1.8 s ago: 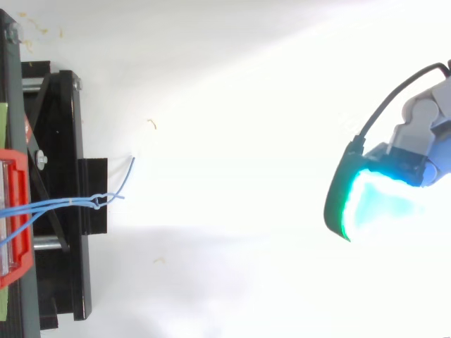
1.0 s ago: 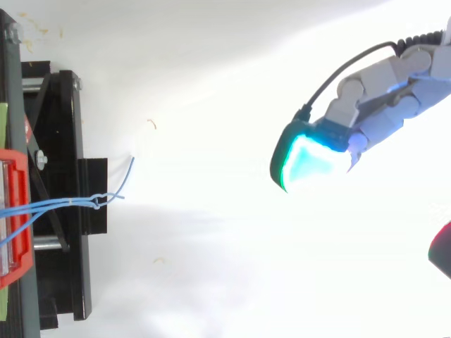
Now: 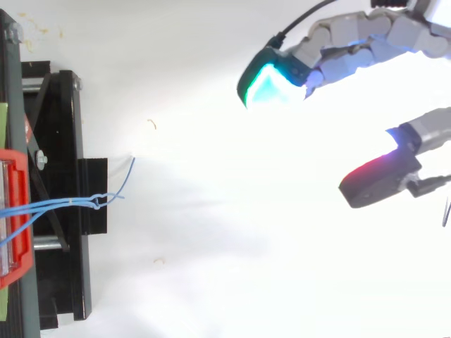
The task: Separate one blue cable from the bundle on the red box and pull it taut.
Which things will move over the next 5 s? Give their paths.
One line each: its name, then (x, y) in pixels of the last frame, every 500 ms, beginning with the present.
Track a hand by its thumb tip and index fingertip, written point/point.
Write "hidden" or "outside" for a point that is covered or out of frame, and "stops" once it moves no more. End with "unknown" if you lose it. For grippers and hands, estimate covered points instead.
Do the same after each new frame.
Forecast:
blue cable bundle: (68, 202) (68, 202) (68, 202) (68, 202) (68, 202) (68, 202) (68, 202) (68, 202) (68, 202) (69, 213) (71, 222)
kinked blue cable: (70, 205) (70, 205) (70, 205) (70, 205) (70, 205) (70, 205) (70, 205) (70, 205) (70, 205) (72, 215) (74, 224)
robot hand: (335, 172)/(263, 119) (299, 166)/(235, 119) (263, 161)/(207, 119) (227, 156)/(179, 120) (175, 154)/(135, 123) (126, 180)/(91, 146) (99, 203)/(61, 170) (93, 209)/(57, 180) (90, 216)/(63, 192) (95, 229)/(73, 208) (101, 234)/(81, 215)

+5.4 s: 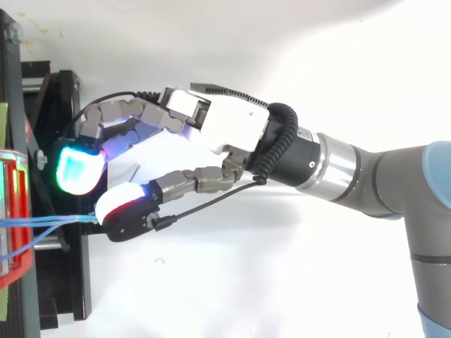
blue cable bundle: (69, 218) (71, 218) (71, 221) (72, 223) (72, 219) (77, 220) (83, 225) (90, 231) (96, 228) (101, 223) (85, 246)
kinked blue cable: (72, 220) (74, 220) (73, 224) (72, 227) (74, 222) (79, 223) (86, 229) (92, 236) (98, 233) (103, 228) (85, 252)
robot hand: (98, 211)/(75, 192) (106, 218)/(84, 201) (95, 248)/(76, 236) (85, 278)/(67, 270) (85, 251)/(72, 250) (95, 242)/(82, 240) (109, 254)/(95, 244) (123, 266)/(107, 248) (126, 262)/(111, 243) (125, 255)/(112, 234) (106, 277)/(92, 263)

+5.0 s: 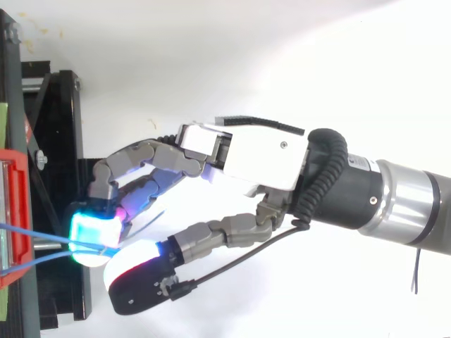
blue cable bundle: (85, 246) (102, 253) (107, 257) (104, 266) (93, 279) (94, 287) (94, 291) (95, 292) (96, 292) (97, 291) (99, 288)
kinked blue cable: (85, 252) (108, 258) (111, 262) (106, 270) (93, 283) (94, 292) (94, 295) (96, 295) (97, 296) (99, 295) (99, 292)
robot hand: (106, 277)/(92, 263) (118, 274)/(105, 269) (142, 278)/(132, 270) (140, 286)/(131, 275) (105, 296)/(97, 286) (108, 298)/(99, 297) (117, 299)/(97, 299) (116, 307)/(103, 301) (114, 314)/(108, 303) (113, 309)/(107, 302) (115, 301)/(110, 301)

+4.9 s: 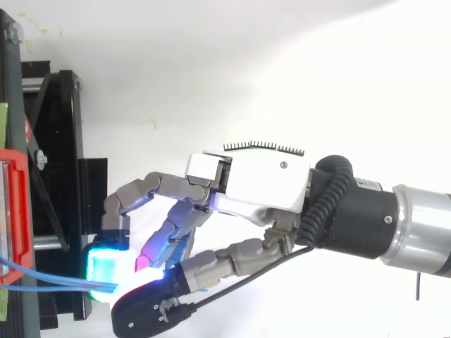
blue cable bundle: (99, 286) (102, 297) (112, 299) (115, 299) (114, 301) (113, 304) (114, 306) (116, 308) (116, 310) stops
kinked blue cable: (99, 289) (102, 301) (116, 302) (119, 301) (117, 303) (116, 306) (118, 308) (121, 310) (121, 313) (123, 314) (124, 315)
robot hand: (113, 298)/(109, 299) (124, 315)/(118, 312) (149, 323)/(131, 308) (143, 315)/(136, 308) (141, 320)/(133, 310) (143, 328)/(129, 313) (136, 323)/(129, 315) (131, 315)/(132, 319) (134, 320)/(133, 321) (138, 327)/(133, 321) (142, 333)/(134, 321)

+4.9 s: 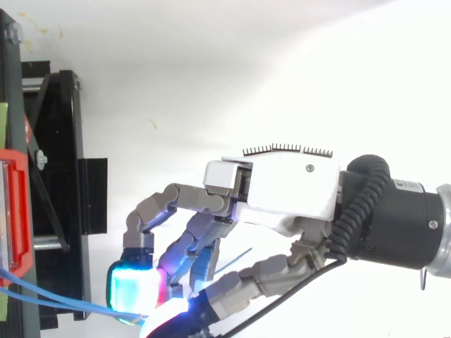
blue cable bundle: (118, 313) (116, 311) (116, 313) (116, 317) (115, 317) (115, 321) (121, 328) (120, 328) (120, 330) (119, 330) (115, 328)
kinked blue cable: (125, 315) (119, 313) (120, 315) (120, 319) (117, 319) (118, 323) (126, 329) (123, 328) (124, 330) (108, 317) (81, 296)
robot hand: (142, 332)/(133, 321) (140, 334)/(140, 322) (142, 337)/(141, 323) (144, 337)/(139, 325) (140, 337)/(137, 325) (139, 336)/(133, 327) (146, 337)/(132, 331) (147, 337)/(136, 331) (147, 337)/(133, 332) (144, 337)/(131, 331) (137, 337)/(129, 328)

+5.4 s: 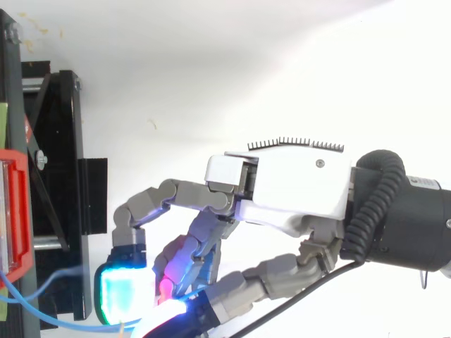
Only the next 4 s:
blue cable bundle: (113, 327) (110, 324) (112, 322) (114, 316) (116, 308) (122, 306) (127, 305) (130, 301) (131, 294)
kinked blue cable: (60, 279) (76, 269) (72, 271) stops
robot hand: (133, 336)/(127, 325) (131, 333)/(127, 324) (134, 332)/(132, 323) (135, 326)/(134, 320) (135, 319)/(137, 316) (140, 318)/(142, 314) (147, 319)/(147, 313) (152, 314)/(152, 308) (156, 307)/(158, 301)

